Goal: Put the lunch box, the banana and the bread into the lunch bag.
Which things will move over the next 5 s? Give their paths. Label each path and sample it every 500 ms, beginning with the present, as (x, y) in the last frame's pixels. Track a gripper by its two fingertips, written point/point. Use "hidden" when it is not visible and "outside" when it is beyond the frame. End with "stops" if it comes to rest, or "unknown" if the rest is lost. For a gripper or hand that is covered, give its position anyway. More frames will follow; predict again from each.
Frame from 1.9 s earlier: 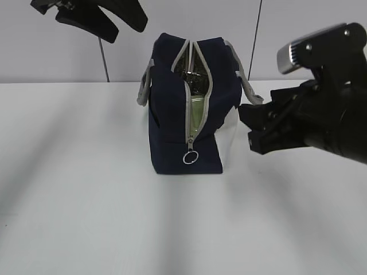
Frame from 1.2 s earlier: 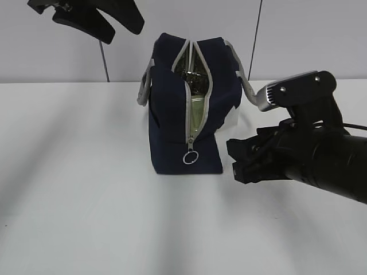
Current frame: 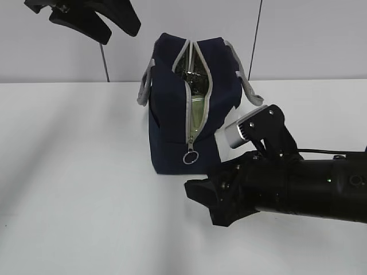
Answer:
robot's left gripper: (112, 38)/(135, 31) (111, 38)/(134, 31) (107, 45)/(130, 40) (105, 45)/(128, 40) stops
robot's right gripper: (190, 187)/(207, 172) (194, 175)/(208, 162) (184, 171)/(196, 157) (180, 169)/(191, 153) (183, 160)/(191, 152) (189, 163)/(196, 155) (192, 157)/(192, 157) (191, 157)/(191, 157) (191, 146)/(191, 146) (191, 136)/(191, 136) (188, 124)/(188, 124)

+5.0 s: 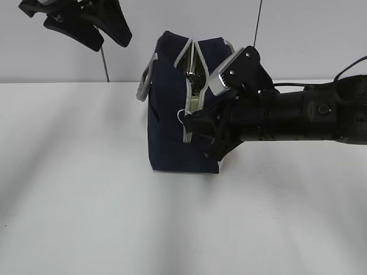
navy and white lunch bag: (191, 103) (188, 109) (187, 112) (186, 111) (186, 109) (186, 108) (186, 109) (187, 109) (187, 104) stops
robot's left gripper: (104, 45)/(126, 41) (103, 45)/(126, 41) (103, 45)/(126, 41) (103, 45)/(126, 41) (110, 53)/(131, 51) (117, 61)/(136, 60) (113, 61)/(127, 57) (124, 81)/(134, 78) (130, 77)/(140, 75) (132, 72)/(142, 70) (138, 81)/(147, 78)
robot's right gripper: (188, 122)/(188, 122) (186, 118)/(186, 118) (187, 113)/(187, 113) (192, 83)/(192, 83) (188, 66)/(188, 66) (188, 56)/(188, 56) (185, 60)/(185, 60) (201, 54)/(201, 54) (197, 34)/(197, 34) (194, 43)/(194, 43) (190, 26)/(190, 26)

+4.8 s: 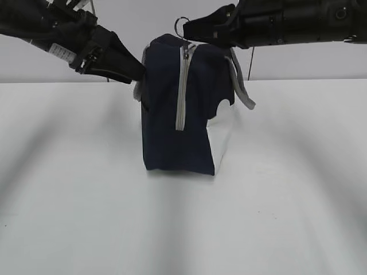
navy and white lunch bag: (186, 104) (185, 103) (185, 104) (186, 106) (183, 111) (181, 113) (180, 112) (179, 111) (177, 113) stops
robot's left gripper: (135, 79)/(145, 77) (145, 79)/(153, 76) (155, 81)/(163, 79) (160, 82)/(160, 82) (158, 94)/(158, 94) (156, 94)/(156, 94) (154, 96)/(154, 96) (152, 99)/(152, 99) (147, 107)/(147, 107) stops
robot's right gripper: (191, 28)/(191, 28) (190, 27)/(190, 27) (190, 28)/(190, 28) (189, 30)/(189, 30) (186, 35)/(186, 35) (188, 21)/(188, 21) (188, 14)/(188, 14) (185, 13)/(185, 13) (187, 14)/(187, 14) (183, 16)/(183, 16) outside

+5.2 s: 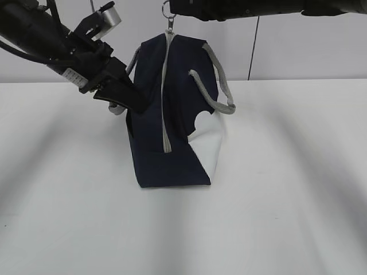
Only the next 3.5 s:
navy and white lunch bag: (174, 113) (177, 115) (176, 116) (175, 119) (174, 117) (174, 118) (174, 121) (172, 120)
robot's left gripper: (145, 110)/(145, 110) (150, 116)/(150, 116) (145, 121)/(145, 121) (139, 126)/(140, 126) (139, 127)/(139, 127) (139, 126)/(139, 126) (142, 131)/(142, 132) (130, 119)/(132, 119)
robot's right gripper: (181, 5)/(181, 5) (185, 7)/(185, 7) (188, 14)/(188, 14) (188, 29)/(188, 29) (185, 12)/(185, 12) (188, 23)/(188, 23) (187, 33)/(187, 33) (183, 35)/(183, 35)

